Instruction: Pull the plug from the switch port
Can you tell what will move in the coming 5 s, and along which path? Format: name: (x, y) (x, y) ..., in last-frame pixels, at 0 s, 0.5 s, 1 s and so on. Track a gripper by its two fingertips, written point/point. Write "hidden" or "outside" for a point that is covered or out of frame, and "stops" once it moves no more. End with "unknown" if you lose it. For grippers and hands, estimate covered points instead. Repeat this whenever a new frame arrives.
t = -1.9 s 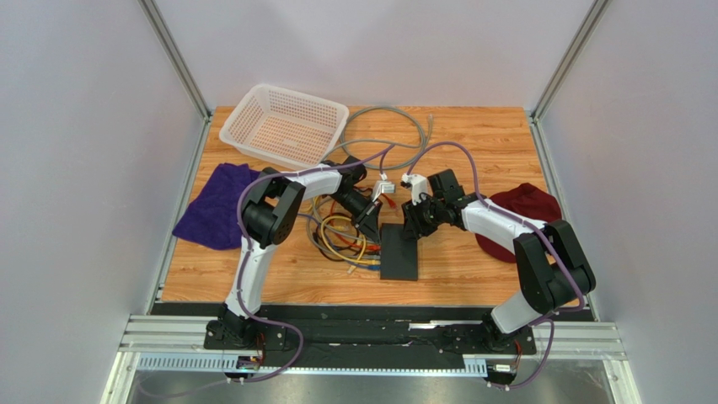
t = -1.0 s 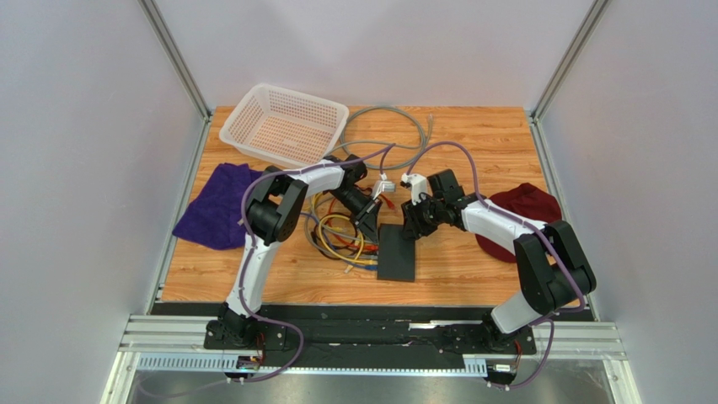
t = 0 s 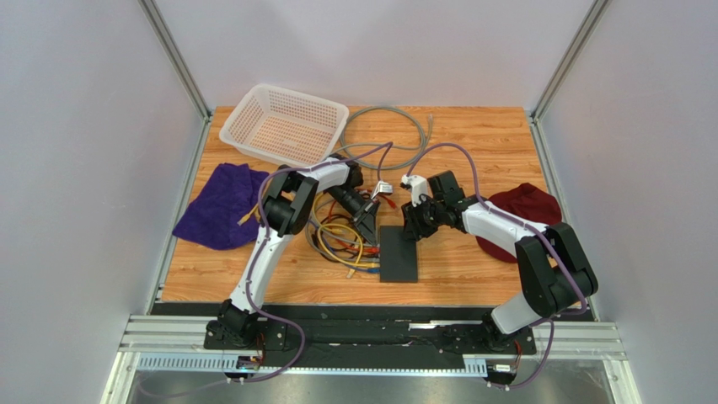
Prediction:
black network switch: (398, 254) (399, 254) (396, 246) (396, 246) (396, 246) (396, 246) (386, 243) (380, 242) stops
yellow network cable: (338, 238) (339, 236) (347, 218) (349, 221) (351, 222) (350, 222) (339, 224) (333, 225) stops
red network cable: (356, 220) (357, 220) (369, 205) (370, 205) (370, 205) (370, 205) (359, 207) (352, 208) stops
black network cable: (338, 239) (338, 239) (350, 219) (353, 219) (353, 219) (353, 219) (342, 221) (335, 223) stops
grey network cable: (333, 238) (333, 238) (341, 223) (344, 225) (347, 225) (347, 225) (334, 227) (326, 228) stops
blue network cable: (325, 241) (325, 241) (322, 224) (322, 224) (322, 224) (322, 224) (317, 226) stops
robot's left gripper: (376, 246)/(376, 246) (373, 243)/(373, 243) (383, 206)/(383, 206) (350, 215)/(350, 215) (333, 227)/(333, 230) (347, 255)/(347, 256) (351, 255)/(351, 255) (362, 234)/(363, 235) (361, 225)/(364, 226) (358, 234)/(361, 236) (362, 234)/(365, 235)
robot's right gripper: (403, 237)/(409, 233) (403, 237)/(409, 233) (404, 237)/(410, 232) (404, 237)/(410, 233) (405, 240)/(421, 230) (411, 249)/(431, 237) (397, 233)/(409, 226) (391, 227)/(406, 214) (390, 230)/(390, 230) (388, 239)/(388, 239) (389, 240)/(389, 240)

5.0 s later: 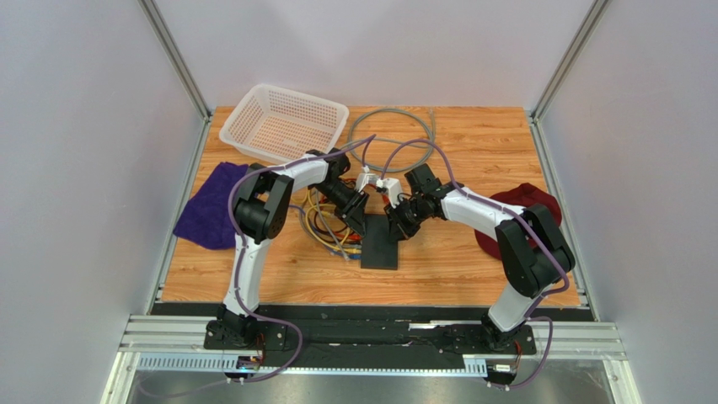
black network switch: (380, 242) (378, 251) (378, 253) (376, 257) (380, 261) (382, 262) (385, 237) stops
yellow network cable: (331, 225) (329, 232) (329, 233) (328, 236) (330, 239) (331, 239) (329, 226) stops
black network cable: (334, 223) (332, 231) (332, 232) (331, 234) (333, 237) (333, 237) (329, 228) stops
robot's left gripper: (362, 234)/(365, 235) (362, 243)/(364, 243) (361, 245)/(363, 245) (359, 249)/(361, 250) (365, 250)/(365, 250) (368, 252)/(369, 252) (364, 230)/(367, 230) (363, 225)/(366, 224) (363, 234)/(365, 234) stops
robot's right gripper: (389, 240)/(389, 240) (389, 240)/(389, 240) (391, 243)/(391, 243) (390, 243)/(390, 243) (400, 238)/(400, 238) (406, 254)/(406, 254) (375, 203)/(375, 203) (383, 221)/(384, 221) (385, 238)/(385, 238) stops

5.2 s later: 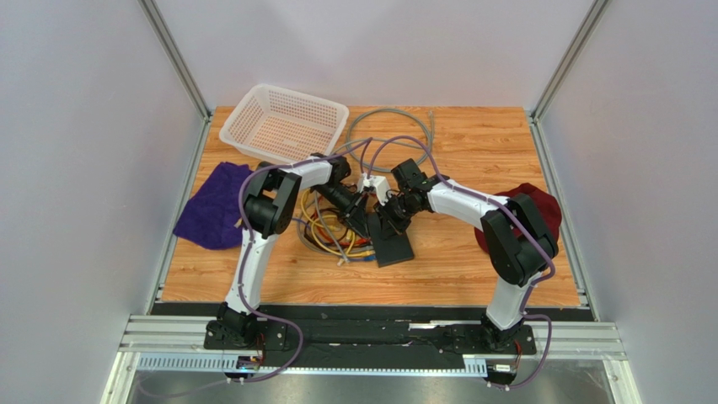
robot's left gripper: (368, 238)/(368, 238) (366, 240)/(366, 240) (356, 238)/(356, 238) (343, 202)/(343, 202) (359, 215)/(360, 217) (357, 250)/(359, 252) (367, 240)/(370, 242) (369, 241)/(373, 243) (373, 245)/(377, 248) stops
robot's right gripper: (383, 237)/(383, 237) (382, 237)/(382, 237) (382, 237)/(382, 237) (382, 237)/(382, 237) (386, 239)/(386, 238) (393, 243)/(393, 243) stops

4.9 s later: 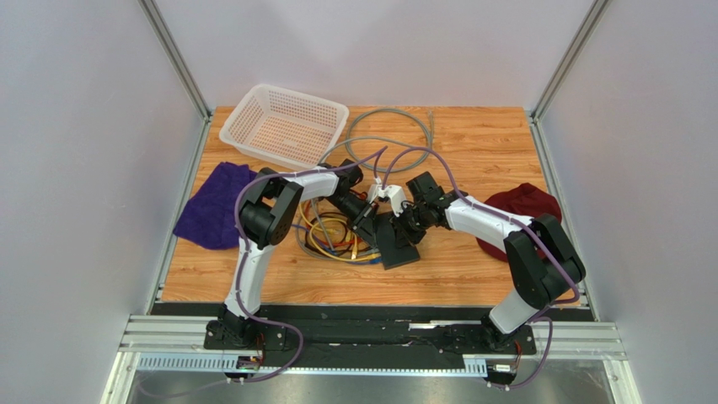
red network cable: (332, 220) (332, 220) (332, 220) (325, 219) (318, 215) stops
black network cable: (331, 234) (331, 234) (331, 234) (324, 231) (314, 224) (310, 216) stops
robot's left gripper: (376, 247)/(376, 247) (375, 247)/(375, 247) (373, 245)/(373, 245) (361, 249)/(361, 249) (347, 225)/(347, 225) (349, 210)/(353, 214) (362, 235)/(366, 238) (370, 241)/(374, 243) (375, 248)/(378, 249) stops

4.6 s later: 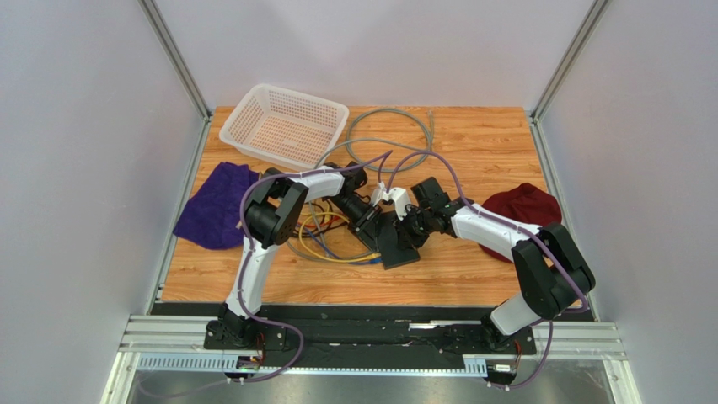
grey network cable: (313, 236) (313, 236) (313, 236) (313, 235) (312, 235) (309, 230) (307, 220) (307, 222) stops
robot's left gripper: (376, 251)/(377, 251) (376, 249)/(376, 249) (376, 249)/(376, 249) (375, 248)/(375, 248) (374, 247)/(374, 247) (363, 247)/(363, 247) (352, 195)/(352, 195) (351, 194)/(356, 199) (365, 236)/(368, 240) (372, 250)/(375, 253) (377, 251)/(380, 252)

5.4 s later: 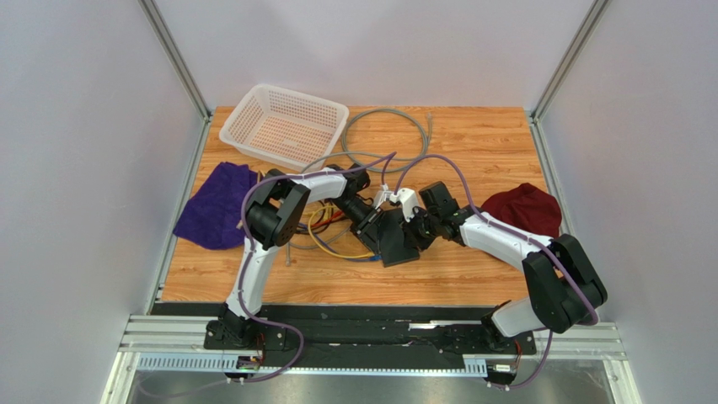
yellow network cable: (334, 229) (333, 227) (331, 224) (331, 226) (331, 226) (332, 223) (322, 205) (314, 197) (315, 204) stops
robot's left gripper: (378, 253)/(379, 254) (378, 253)/(378, 253) (379, 251)/(379, 251) (378, 253)/(378, 253) (377, 257)/(377, 257) (374, 254)/(374, 254) (376, 186)/(376, 186) (344, 192)/(346, 197) (365, 203)/(368, 207) (371, 243)/(374, 247) (374, 245)/(377, 247)

